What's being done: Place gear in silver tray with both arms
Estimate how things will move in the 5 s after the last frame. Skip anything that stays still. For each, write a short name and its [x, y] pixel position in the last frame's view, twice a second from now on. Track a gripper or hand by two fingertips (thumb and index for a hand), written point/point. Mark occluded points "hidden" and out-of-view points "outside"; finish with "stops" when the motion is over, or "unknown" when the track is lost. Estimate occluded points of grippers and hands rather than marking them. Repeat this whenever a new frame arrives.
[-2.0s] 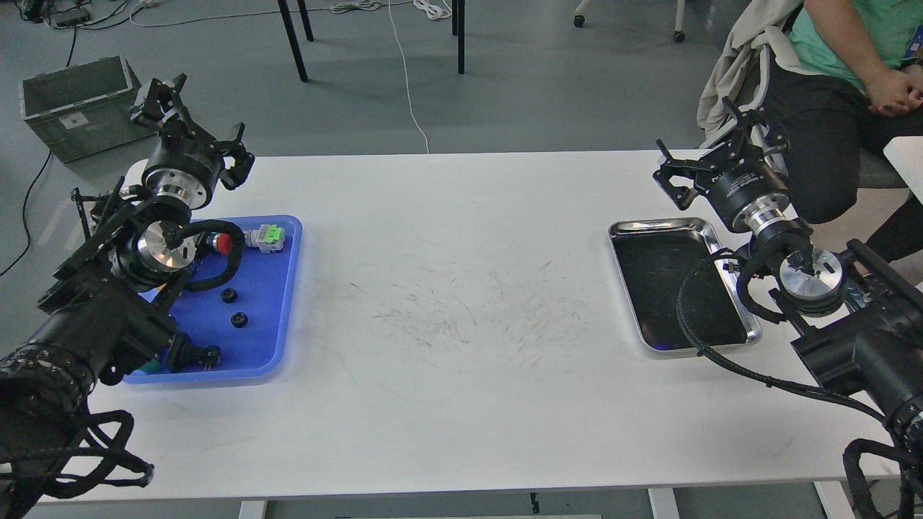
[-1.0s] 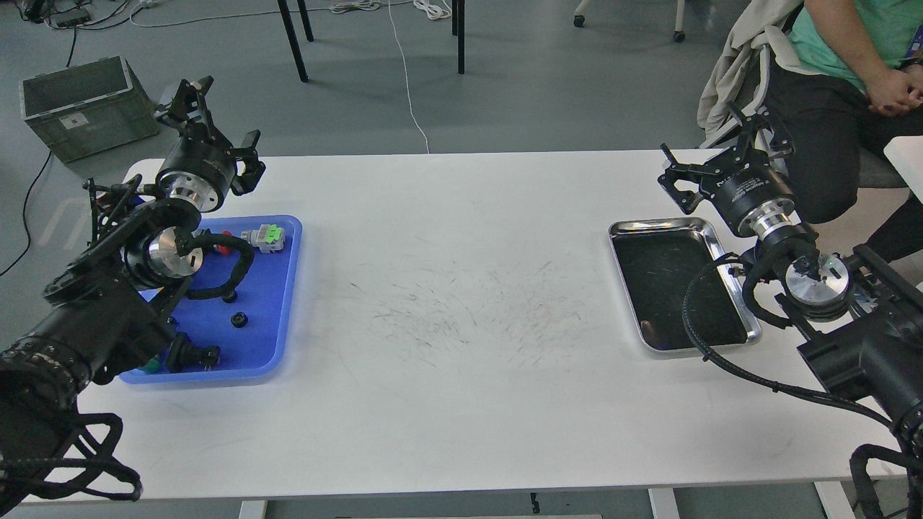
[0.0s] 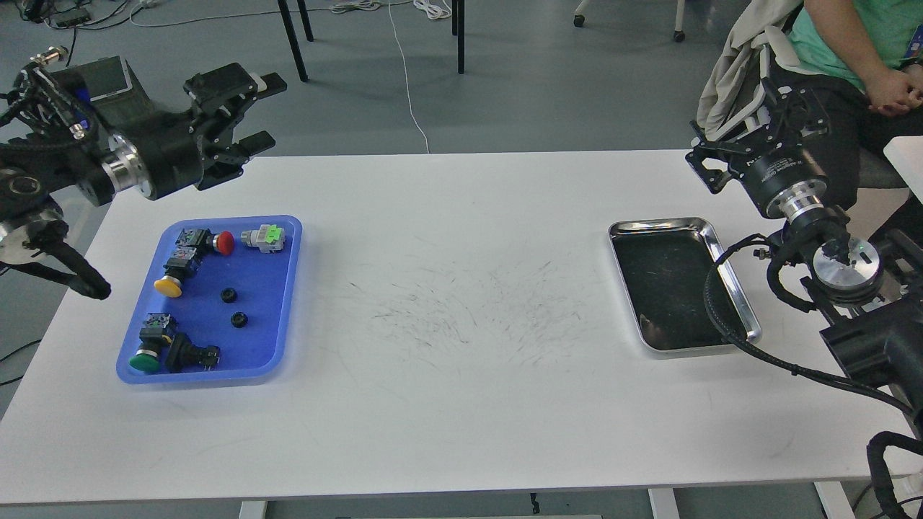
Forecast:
small black gear: [229, 296] [229, 296] [229, 296] [229, 296] [229, 296] [229, 296] [229, 296] [229, 296] [237, 293] [354, 183] [525, 251]
robot's left gripper: [281, 80]/[274, 134] [227, 143]/[190, 168] [229, 202]/[177, 198] [271, 278]/[224, 249] [280, 278]/[235, 255] [260, 295]/[218, 278] [246, 296]/[219, 286] [239, 297]/[229, 294] [238, 300]/[234, 299] [343, 167]/[339, 164] [536, 242]/[532, 240]
robot's right gripper: [765, 84]/[699, 123] [765, 80]/[698, 119] [768, 86]/[702, 125] [768, 96]/[702, 135] [760, 120]/[698, 157] [751, 118]/[690, 156] [748, 111]/[686, 149] [749, 113]/[687, 152] [752, 110]/[690, 149] [761, 106]/[697, 144] [770, 124]/[707, 160]

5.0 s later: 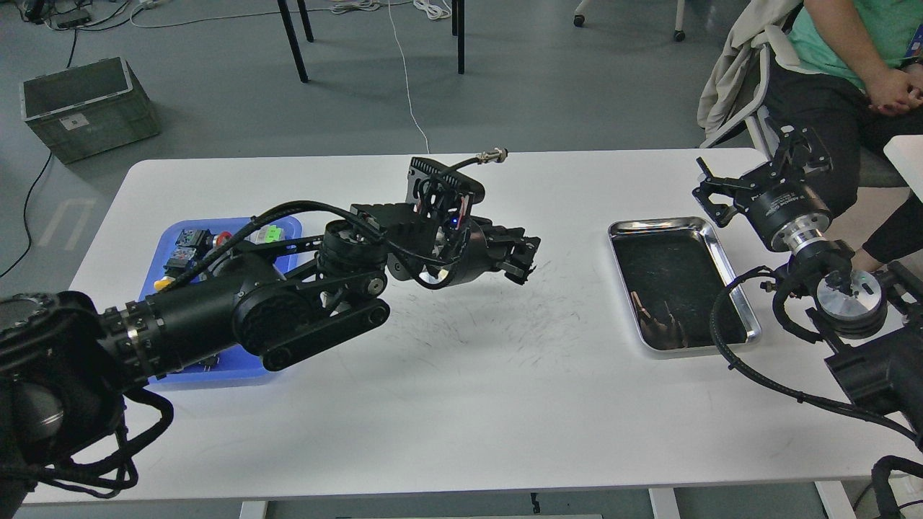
small black gear: [529, 252] [521, 290] [529, 323] stops
hand on the left: [913, 84]/[917, 102] [913, 84]/[917, 102] [913, 84]/[917, 102] [913, 84]/[917, 102] [911, 86]/[914, 104] [900, 98]/[894, 112] [903, 109]/[891, 127] [901, 110]/[891, 127] [893, 97]/[886, 114] [872, 81]/[862, 99] [833, 80]/[816, 98]
robot's left gripper: [537, 244]/[533, 241] [527, 278]/[522, 276] [544, 312]/[524, 306] [565, 296]/[518, 293] [464, 66]/[442, 114] [218, 23]/[261, 81] [170, 83]/[220, 132] [166, 92]/[216, 140] [143, 90]/[195, 138] [142, 89]/[196, 137] [129, 83]/[185, 131]
robot's right gripper: [771, 125]/[707, 161] [782, 129]/[721, 168] [787, 138]/[727, 178] [786, 133]/[726, 174] [756, 55]/[702, 111] [608, 71]/[622, 131] [541, 226]/[595, 214] [523, 303]/[574, 284] [493, 332]/[543, 315] [512, 326]/[541, 315] [532, 321]/[536, 320]

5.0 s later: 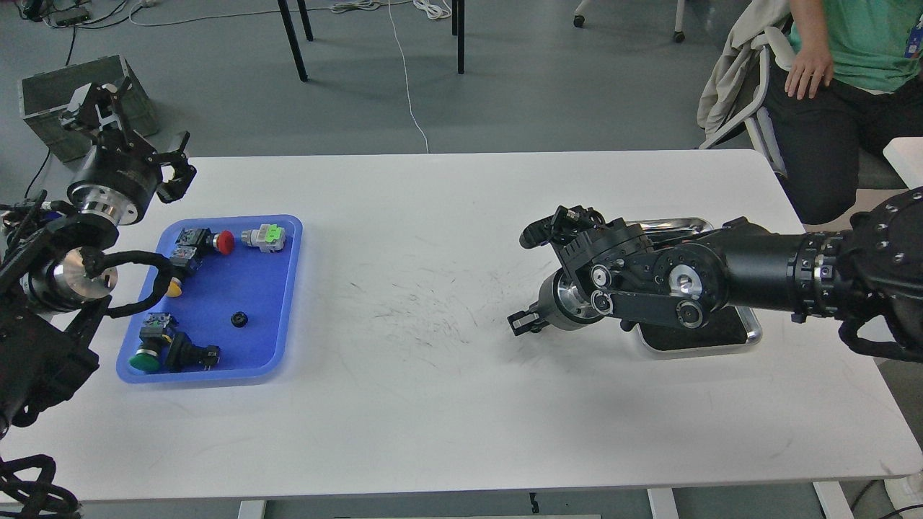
small black gear: [531, 327] [500, 207] [472, 61] [644, 91] [673, 165] [681, 227] [685, 260] stops
hand on the left: [829, 81]/[812, 98] outside outside outside [765, 86]/[752, 100] [766, 96]/[754, 109] [767, 100]/[756, 113] [775, 77]/[763, 90] [791, 23]/[779, 32] [801, 30]/[793, 41] [808, 35]/[798, 48]
robot's left gripper: [129, 83]/[185, 131] [118, 80]/[174, 129] [106, 77]/[163, 127] [104, 79]/[159, 130] [106, 80]/[160, 130] [109, 82]/[163, 132] [107, 82]/[161, 132] [106, 82]/[160, 132] [157, 75]/[187, 137] [189, 143]/[159, 185] [246, 248]/[191, 231]
robot's right gripper: [533, 321]/[534, 321] [519, 155]/[520, 155] [476, 42]/[477, 43] [648, 79]/[649, 79] [730, 197]/[731, 198] [699, 249]/[701, 249] [669, 248]/[720, 257] [660, 186]/[709, 202] [711, 42]/[707, 106] [825, 78]/[757, 123] [810, 151]/[745, 182]

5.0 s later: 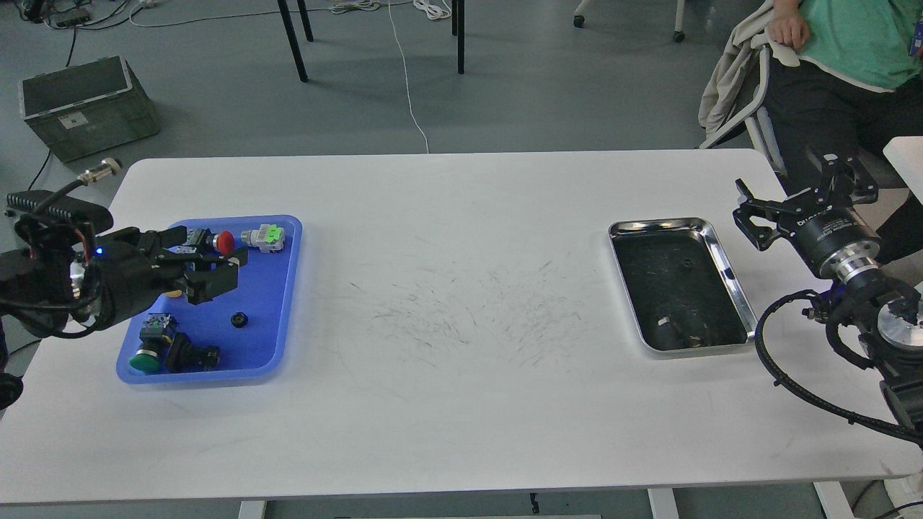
small black gear: [239, 320] hidden [239, 320] [239, 320] [234, 316] [231, 246] [432, 222] [538, 300] [521, 318] stops
robot's left gripper: [245, 243]/[189, 227] [273, 308]/[224, 286] [260, 315]/[224, 300] [247, 323]/[223, 312] [234, 319]/[232, 318] [234, 244]/[232, 243] [442, 206]/[439, 205] [537, 305]/[535, 304] [526, 312]/[521, 309] [550, 320]/[502, 297] [539, 177]/[487, 186]
robot's right gripper: [810, 151]/[745, 182] [823, 167]/[759, 197] [820, 169]/[757, 200] [815, 172]/[752, 203] [815, 172]/[752, 203] [817, 168]/[754, 199] [826, 157]/[762, 188] [829, 158]/[764, 190] [826, 156]/[761, 187] [824, 158]/[759, 189] [822, 141]/[756, 174]

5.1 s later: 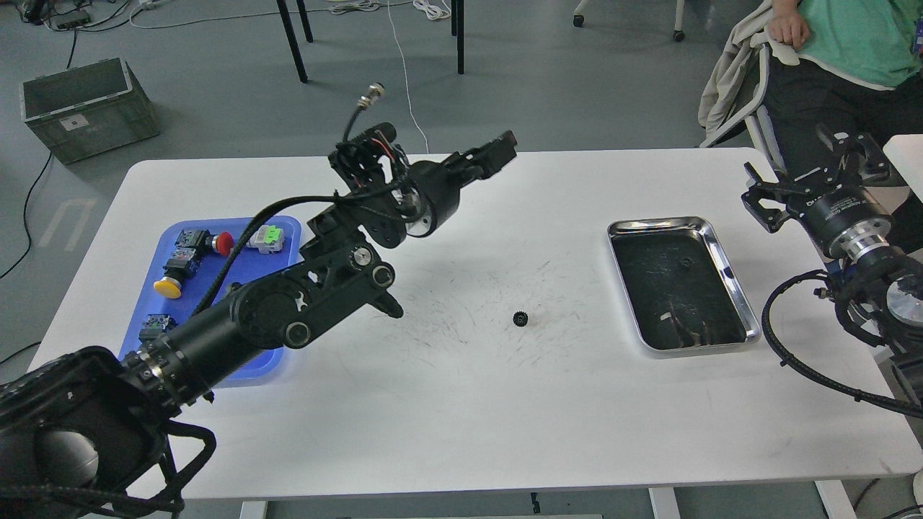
small black gear: [521, 319] [521, 319] [521, 319] [521, 319] [521, 319] [521, 319] [521, 319] [521, 319] [580, 262] [679, 190] [712, 283]
robot's left gripper: [511, 133]/[464, 155] [273, 10]/[299, 73] [219, 71]/[264, 121] [214, 65]/[260, 116] [193, 64]/[239, 114] [176, 57]/[225, 108] [162, 50]/[212, 102] [157, 48]/[208, 100] [153, 47]/[205, 99] [155, 47]/[207, 98] [169, 44]/[220, 95]
robot's right gripper: [821, 129]/[754, 164] [784, 99]/[723, 145] [737, 88]/[708, 154] [657, 134]/[691, 172] [513, 270]/[566, 264] [497, 310]/[548, 291] [495, 331]/[542, 311] [516, 319]/[532, 312] [514, 293]/[515, 293] [699, 192]/[700, 192] [726, 301]/[727, 301]

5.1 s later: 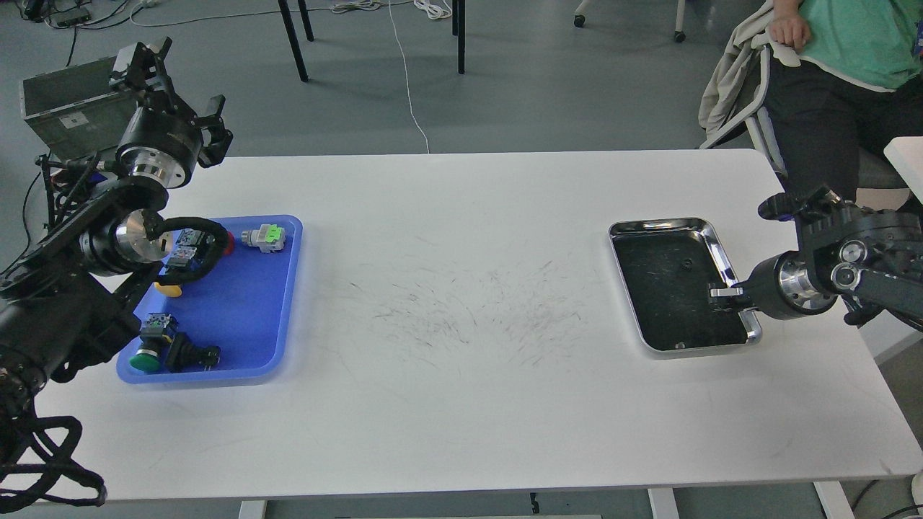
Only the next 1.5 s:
small black gear: [720, 304] [705, 310] [699, 313] [697, 314]
robot's left gripper: [169, 44]/[220, 95] [167, 44]/[218, 96] [157, 36]/[209, 89] [162, 19]/[212, 77]
robot's right gripper: [721, 307]/[725, 307] [681, 297]/[736, 302] [665, 173]/[709, 201] [774, 16]/[740, 83]

